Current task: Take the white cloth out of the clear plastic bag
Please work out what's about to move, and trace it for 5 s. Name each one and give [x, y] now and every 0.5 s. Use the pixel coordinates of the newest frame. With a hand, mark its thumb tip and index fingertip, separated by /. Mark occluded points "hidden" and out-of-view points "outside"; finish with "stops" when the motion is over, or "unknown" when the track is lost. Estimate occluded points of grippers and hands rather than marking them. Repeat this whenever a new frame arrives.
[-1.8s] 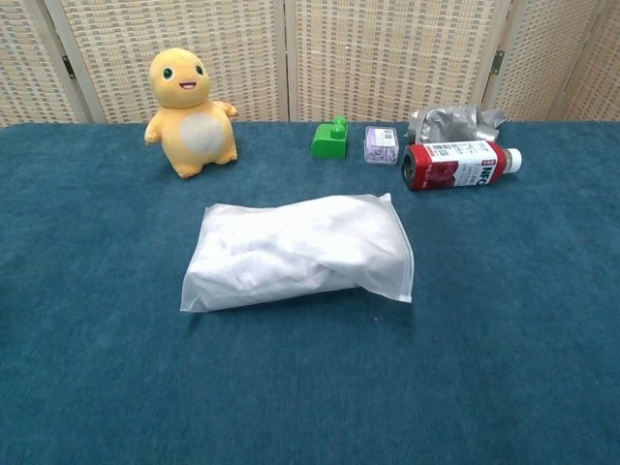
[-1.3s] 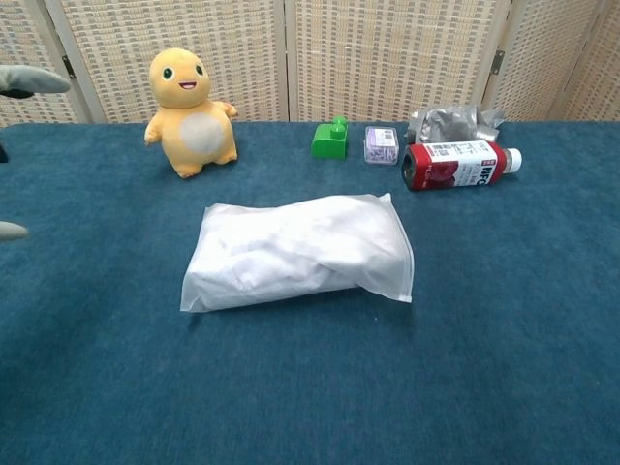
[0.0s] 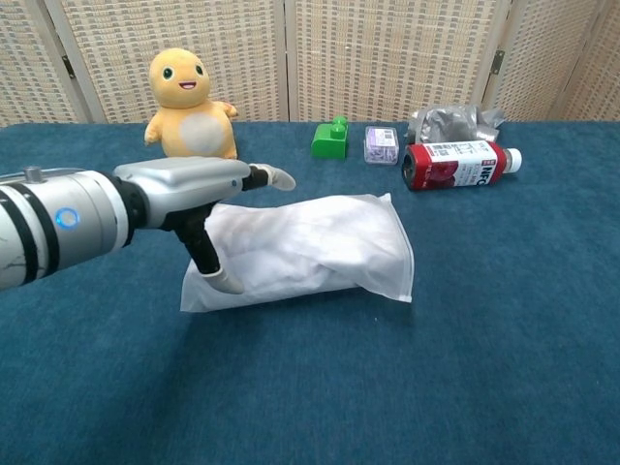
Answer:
clear plastic bag: [298, 252] [298, 252] [298, 252] [296, 251] [298, 244] [307, 223] [319, 196] [330, 179] [339, 170] [348, 170] [349, 166]
white cloth: [298, 250] [298, 250] [298, 250] [296, 249] [298, 242] [307, 221] [318, 195] [329, 177] [338, 168] [346, 168] [347, 164]
left robot hand: [242, 290]/[294, 186] [257, 291]/[302, 195] [260, 293]/[298, 206] [255, 290]/[290, 215] [257, 274]/[289, 210] [266, 247]/[294, 188] [276, 219]/[301, 160] [286, 201]/[309, 137] [292, 195]/[315, 125] [296, 195]/[318, 123] [297, 193]/[317, 119]
right robot hand: outside outside outside outside outside outside outside outside [519, 160]/[517, 113] [476, 160]/[469, 111] [459, 155]/[440, 105]

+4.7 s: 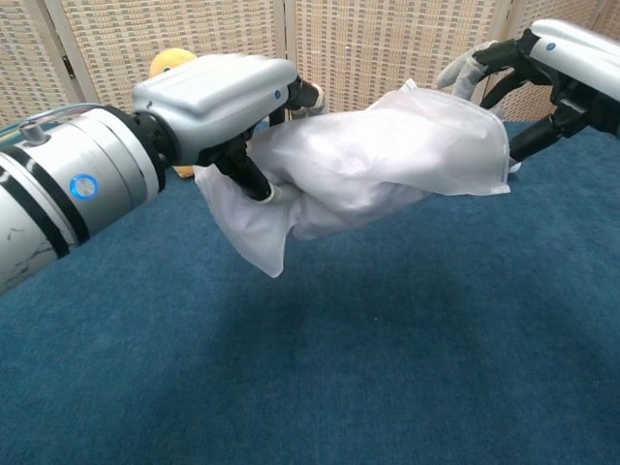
clear plastic bag: [350, 168] [349, 165] [345, 162] [337, 170] [315, 197] [341, 215] [364, 224] [379, 230] stops
white cloth: [348, 166] [347, 163] [344, 160] [338, 168] [318, 193] [343, 209] [366, 219] [382, 226] stops
left robot hand: [297, 194]/[319, 121] [297, 192]/[316, 117] [299, 189]/[316, 110] [288, 199]/[303, 126] [252, 237]/[295, 141] [226, 263]/[285, 146] [233, 275]/[290, 177] [255, 309]/[304, 239] [282, 336]/[331, 277] [298, 348]/[346, 294] [297, 347]/[339, 298]
right robot hand: [465, 160]/[456, 108] [455, 153]/[430, 103] [438, 144]/[404, 102] [424, 142]/[400, 101] [404, 144]/[394, 112] [412, 150]/[401, 121] [439, 160]/[430, 136] [464, 175]/[455, 154] [469, 179]/[461, 159] stops

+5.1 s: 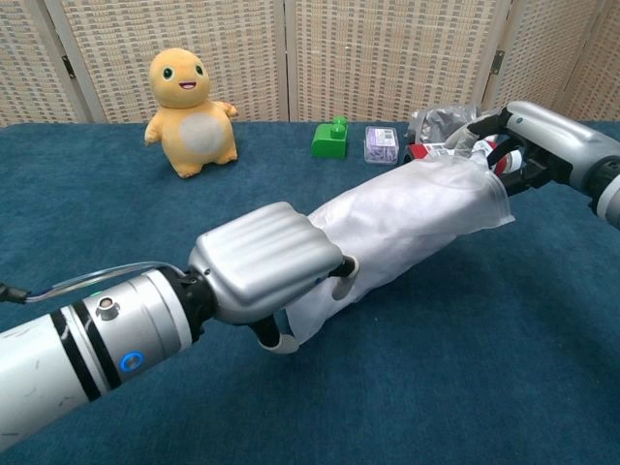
clear plastic bag: [383, 232] [383, 233] [383, 234] [383, 238] [382, 239] [381, 240] [379, 234] [375, 211] [343, 206] [283, 206] [227, 204]
white cloth: [385, 229] [385, 230] [385, 231] [385, 234] [385, 235] [384, 236] [386, 230] [397, 198] [429, 167] [448, 144] [448, 155]
left robot hand: [296, 347]/[337, 298] [287, 349]/[320, 303] [291, 347]/[319, 307] [297, 346]/[322, 305] [302, 335]/[316, 309] [302, 325]/[309, 312] [293, 316]/[296, 304] [265, 292]/[268, 279] [226, 273]/[228, 263] [162, 251]/[164, 240] [104, 238]/[106, 227]
right robot hand: [468, 180]/[459, 160] [468, 181]/[460, 161] [468, 182]/[459, 162] [467, 187]/[458, 166] [465, 189]/[457, 167] [463, 190]/[456, 168] [470, 177]/[464, 157] [493, 136]/[488, 118] [530, 95]/[524, 77] [551, 67]/[546, 49] [551, 68]/[545, 49]

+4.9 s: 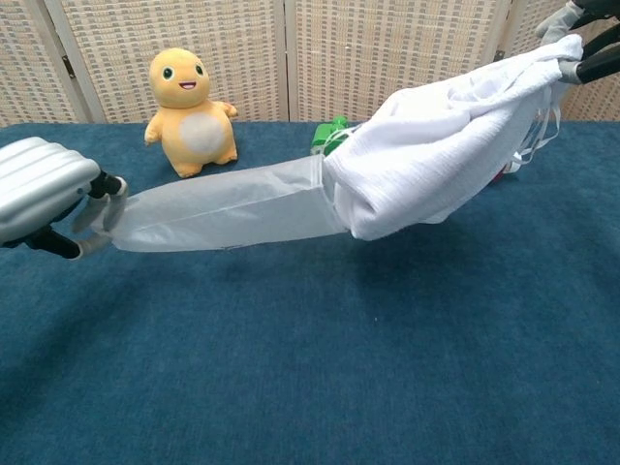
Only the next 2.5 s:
clear plastic bag: [231, 206] [213, 197] [232, 233] [235, 251] stops
white cloth: [445, 147] [463, 186] [465, 237] stops
left robot hand: [107, 239]/[108, 229] [95, 232]/[95, 222] [91, 239]/[139, 121] [60, 202]/[95, 86] outside outside
right robot hand: [553, 64]/[547, 46] [543, 83]/[535, 64] [526, 100]/[527, 34] [549, 129]/[536, 54] outside outside

